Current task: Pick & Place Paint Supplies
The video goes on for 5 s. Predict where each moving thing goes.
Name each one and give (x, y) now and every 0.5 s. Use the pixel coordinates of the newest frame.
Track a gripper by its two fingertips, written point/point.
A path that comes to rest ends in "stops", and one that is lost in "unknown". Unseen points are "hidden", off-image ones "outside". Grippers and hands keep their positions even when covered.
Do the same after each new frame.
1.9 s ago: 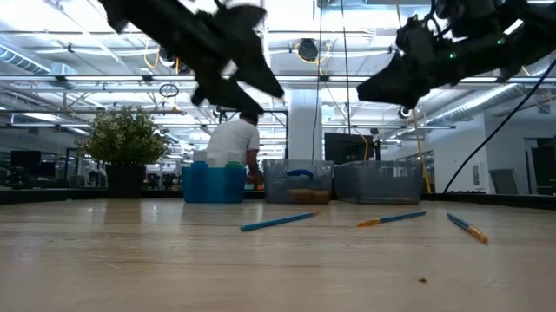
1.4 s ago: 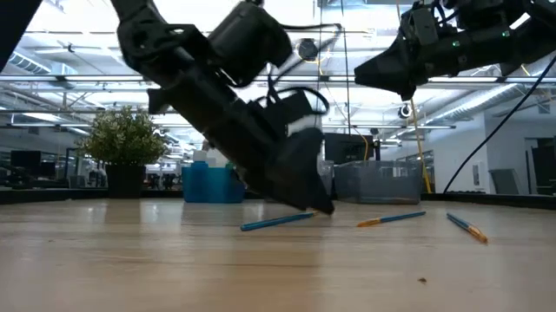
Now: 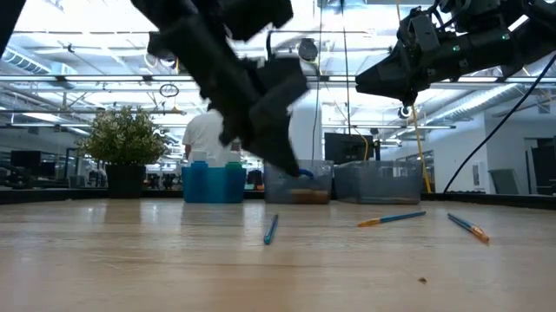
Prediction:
blue paintbrush: (271, 229) (280, 229) (262, 228) (246, 227) (245, 227) (246, 228) (248, 226) (256, 197) (281, 65) (300, 20) (308, 28)
robot's left gripper: (299, 181)/(299, 181) (288, 170)/(294, 166) (288, 214)/(284, 221) (231, 183)/(223, 187) (160, 227)/(137, 232) (158, 242)/(137, 246) (149, 244)/(147, 245) (142, 221)/(142, 221) (225, 77)/(225, 77) (280, 38)/(280, 38) (276, 62)/(276, 62)
robot's right gripper: (356, 80)/(356, 87) (356, 80)/(356, 87) (356, 81)/(357, 88) (357, 83)/(357, 90) (357, 83)/(357, 90) (357, 83)/(357, 90) (357, 83)/(357, 90) (357, 83)/(357, 90) (357, 83)/(358, 91) (338, 79)/(338, 85) (311, 41)/(312, 52)

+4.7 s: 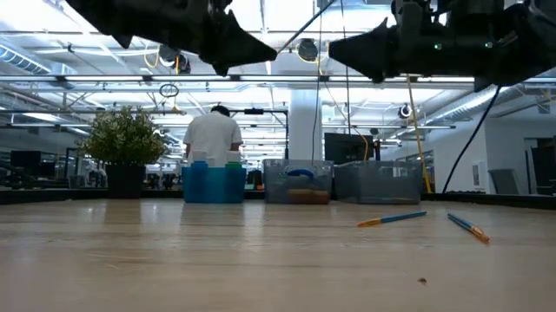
blue paintbrush: (307, 25) (309, 29) (309, 32) (316, 41) (347, 83) (387, 144) (396, 155) (393, 174) (390, 192) (388, 199) (388, 199)
blue paintbrush: (392, 219) (392, 219) (392, 219) (392, 219) (392, 219) (392, 219) (392, 219) (392, 219) (392, 219) (391, 211) (393, 202)
robot's left gripper: (277, 54)/(277, 54) (275, 63)/(275, 63) (275, 65)/(275, 65) (272, 71)/(273, 67) (262, 72)/(269, 59) (258, 82)/(267, 69) (258, 82)/(268, 69) (258, 83)/(268, 69) (283, 69)/(289, 42) (351, 164)/(366, 157) (332, 221)/(353, 227)
robot's right gripper: (328, 49)/(328, 55) (306, 33)/(308, 46) (308, 26)/(308, 31) (308, 30)/(308, 31) (349, 106)/(349, 106) (387, 148)/(387, 148) (394, 154)/(396, 154) (374, 136)/(384, 138) (358, 81)/(350, 93) (367, 65)/(355, 73) (361, 59)/(351, 66)

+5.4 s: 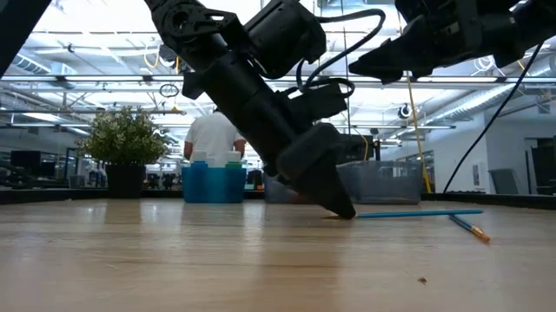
blue paintbrush: (402, 214) (383, 194) (365, 175) (346, 155) (345, 187) (344, 213) (344, 213) (354, 213) (356, 213) (335, 193) (313, 170)
blue paintbrush: (468, 228) (451, 227) (433, 226) (415, 225) (415, 225) (415, 225) (414, 225) (414, 225) (434, 227) (472, 233) (489, 238)
robot's left gripper: (313, 228)/(328, 242) (325, 237)/(328, 241) (315, 239)/(315, 239) (310, 153)/(311, 153) (302, 38)/(302, 38) (300, 136)/(302, 133) (291, 216)/(295, 219) (286, 219)/(293, 222) (282, 249)/(282, 249) (276, 189)/(276, 189) (271, 161)/(271, 161)
robot's right gripper: (359, 60)/(350, 67) (359, 60)/(350, 67) (355, 50)/(348, 57) (374, 11)/(366, 22) (389, 48)/(385, 55) (384, 65)/(380, 70) (379, 54)/(376, 60) (379, 55)/(376, 61) (379, 55)/(376, 61) (380, 56)/(376, 62) (353, 123)/(347, 125)

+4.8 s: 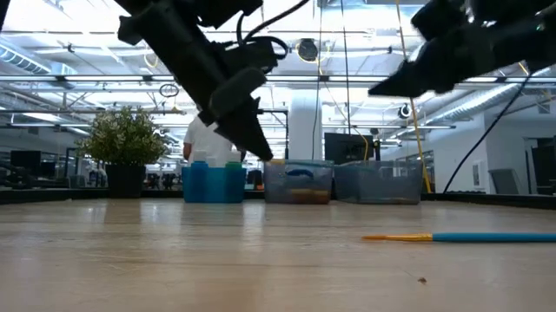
blue paintbrush: (314, 165) (311, 178) (313, 179) (317, 161) (345, 114) (375, 153) (376, 171) (377, 189) (378, 199) stops
robot's left gripper: (271, 160)/(271, 160) (267, 164)/(267, 164) (266, 164)/(266, 164) (273, 137)/(276, 137) (270, 68)/(278, 59) (275, 89)/(283, 83) (275, 92)/(284, 86) (275, 92)/(284, 85) (276, 95)/(284, 87) (308, 106)/(319, 94) (354, 76)/(361, 57)
robot's right gripper: (376, 86)/(369, 90) (329, 167)/(323, 165) (328, 191)/(326, 188) (333, 169)/(333, 169) (355, 110)/(355, 110) (385, 157)/(386, 157) (387, 161)/(391, 162) (361, 141)/(369, 144) (365, 69)/(363, 79) (410, 1)/(395, 17) outside

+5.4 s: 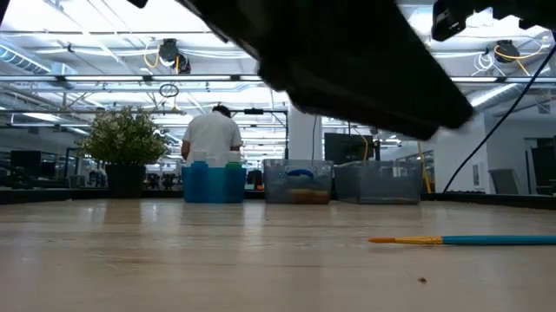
blue paintbrush: (493, 240) (493, 240) (493, 240) (491, 239) (466, 209) (451, 186) (447, 180) (446, 167) (412, 127) (391, 122) (383, 142)
robot's left gripper: (440, 115)/(472, 97) (364, 212)/(388, 224) (363, 232)/(387, 246) (370, 245)/(371, 245) (359, 208)/(360, 208) (355, 128)/(355, 128) (353, 130)/(353, 130) (353, 129)/(354, 129) outside outside (144, 10)/(141, 5)
robot's right gripper: outside outside outside outside outside (452, 108)/(415, 124) (444, 192)/(412, 193) (440, 176)/(438, 176) (413, 143)/(413, 143) (344, 79)/(344, 80) (359, 133)/(359, 133)

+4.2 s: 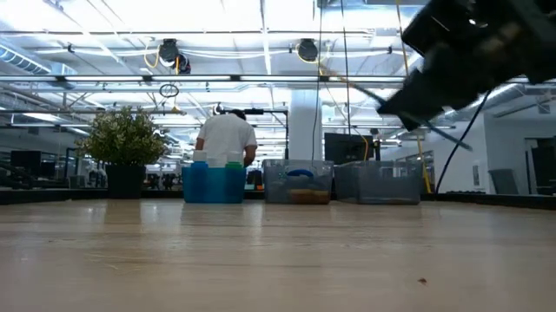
blue paintbrush: (395, 109) (388, 130) (380, 151) (375, 185) (376, 198) stops
robot's left gripper: outside outside (136, 21)/(133, 18) (132, 27)/(130, 23) (122, 35)/(119, 32) (106, 45)/(103, 42) stops
robot's right gripper: (383, 111)/(383, 111) (343, 97)/(343, 97) (365, 154)/(365, 154) (367, 141)/(375, 146) (405, 106)/(412, 112) (418, 99)/(419, 106) stops

